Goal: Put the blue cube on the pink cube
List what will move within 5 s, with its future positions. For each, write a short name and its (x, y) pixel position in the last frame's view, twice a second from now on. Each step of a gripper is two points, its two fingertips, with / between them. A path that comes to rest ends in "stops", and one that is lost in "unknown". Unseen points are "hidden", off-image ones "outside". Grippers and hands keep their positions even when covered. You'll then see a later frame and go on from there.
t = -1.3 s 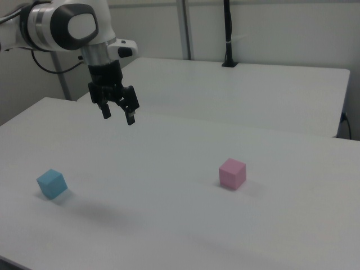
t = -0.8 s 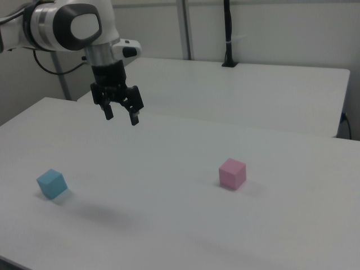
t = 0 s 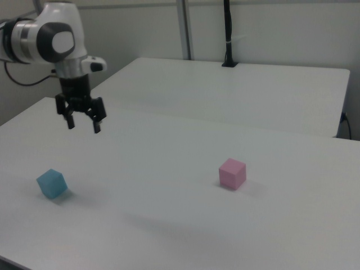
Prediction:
blue cube: (52, 184) (52, 184) (66, 171) (84, 154) (121, 148) (184, 156) (225, 161) (228, 159) (231, 158) stops
gripper: (99, 132)/(75, 129) (72, 157)/(51, 154) (63, 183)/(43, 180) (64, 175)/(52, 173) (138, 142)/(123, 139) (210, 159)/(194, 155) (236, 161)/(220, 157) (236, 160)/(222, 155) (240, 162)/(222, 156) (239, 160)/(216, 152) (194, 124)/(170, 117)

